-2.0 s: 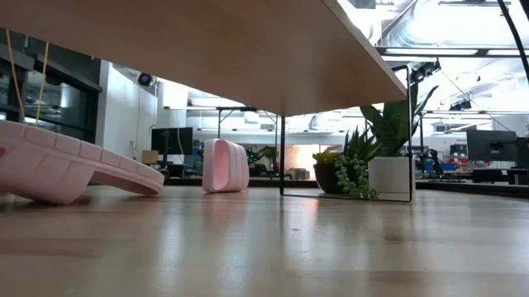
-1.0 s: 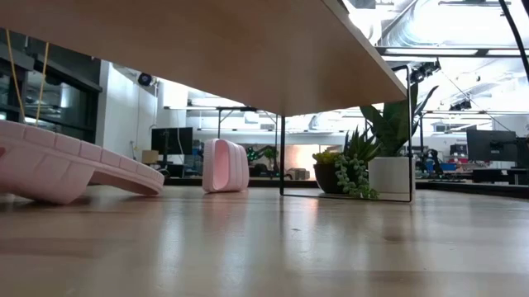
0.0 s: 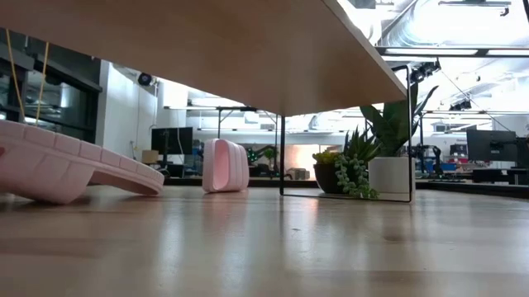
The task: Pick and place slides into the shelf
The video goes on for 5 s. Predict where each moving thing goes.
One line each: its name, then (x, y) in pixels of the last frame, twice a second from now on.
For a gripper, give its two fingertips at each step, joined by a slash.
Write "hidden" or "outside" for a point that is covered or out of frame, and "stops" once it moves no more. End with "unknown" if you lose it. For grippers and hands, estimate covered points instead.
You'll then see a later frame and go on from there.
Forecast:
black robot gripper: outside outside outside outside (210, 114)/(236, 101) (202, 134)/(228, 122) (201, 139)/(228, 131) (199, 153)/(225, 147) (201, 156)/(223, 152) (205, 155)/(221, 153) (207, 148)/(218, 147)

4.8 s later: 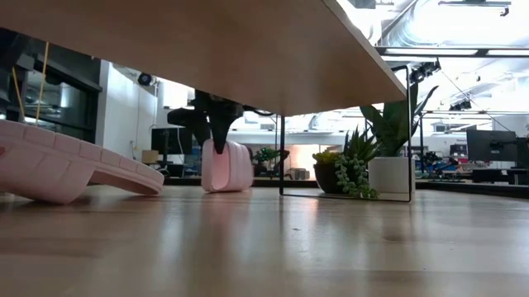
pink slide sandal: (226, 166) (228, 149) (229, 131) hidden hidden hidden hidden hidden hidden hidden hidden
black robot gripper: (207, 154)/(219, 153) (206, 138)/(217, 138) (205, 122)/(214, 122) outside outside outside outside outside outside outside outside

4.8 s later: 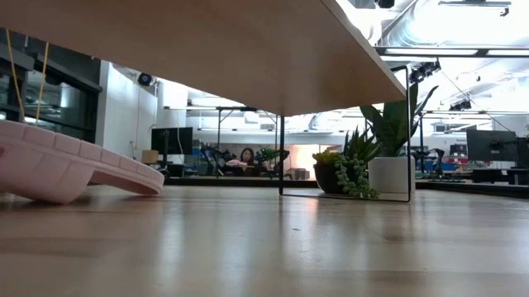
pink slide sandal: hidden hidden hidden hidden (294, 8) (301, 8) (311, 9) (327, 14) (331, 17) (340, 25) (345, 29)
black robot gripper: outside outside outside outside (304, 12)/(304, 2) (315, 18)/(313, 7) (326, 23)/(322, 12) (341, 35)/(336, 23) (343, 40)/(337, 23) (358, 56)/(347, 15) (380, 52)/(370, 2)

